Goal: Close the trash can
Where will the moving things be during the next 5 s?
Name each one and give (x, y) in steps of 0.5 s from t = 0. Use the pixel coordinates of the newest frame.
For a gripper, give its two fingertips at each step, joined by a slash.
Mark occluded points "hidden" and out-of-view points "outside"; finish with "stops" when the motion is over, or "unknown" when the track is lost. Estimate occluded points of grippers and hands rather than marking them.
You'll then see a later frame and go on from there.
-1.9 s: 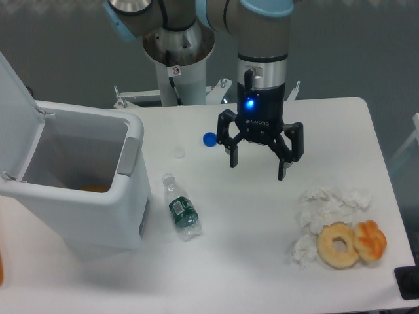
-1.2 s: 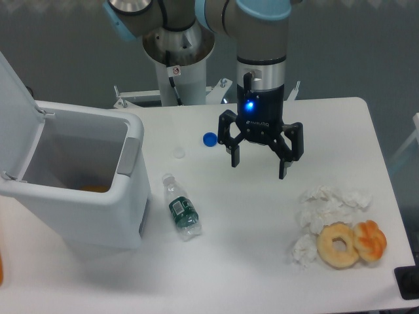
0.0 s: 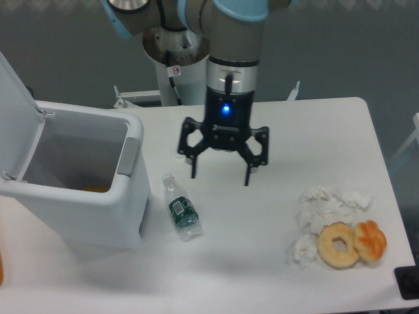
white trash can lid: (9, 118) (9, 118) (9, 118) (9, 118) (9, 118) (9, 118) (9, 118) (9, 118) (13, 119) (23, 121) (33, 124)
gripper: (241, 184)/(192, 177) (171, 177)/(116, 171) (91, 129)/(27, 109) (17, 102)/outside outside outside outside outside outside outside outside

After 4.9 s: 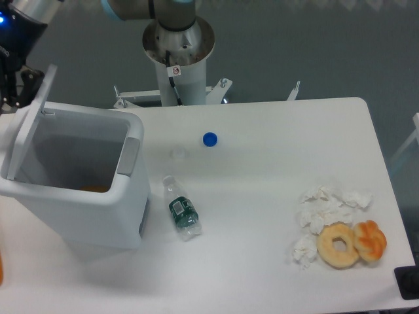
white trash can lid: (30, 122) (41, 130) (52, 137) (61, 144) (63, 146) (64, 148) stops
gripper: outside (22, 131)/outside (59, 153)/(11, 124) (75, 158)/(27, 130) (88, 164)/(40, 137) (95, 165)/(49, 139) (95, 163)/(49, 137) (94, 157)/(49, 131) (94, 155)/(50, 129) (97, 155)/(53, 129) (98, 155)/(54, 129)

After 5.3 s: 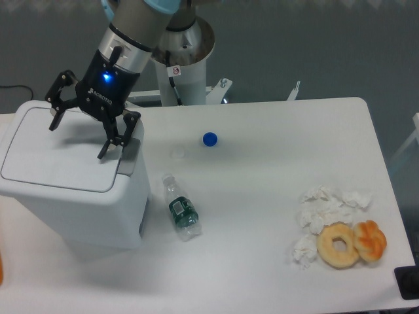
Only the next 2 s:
gripper: (98, 155)/(54, 129) (98, 155)/(54, 129) (102, 150)/(57, 124) (112, 146)/(66, 120) (165, 142)/(116, 122)

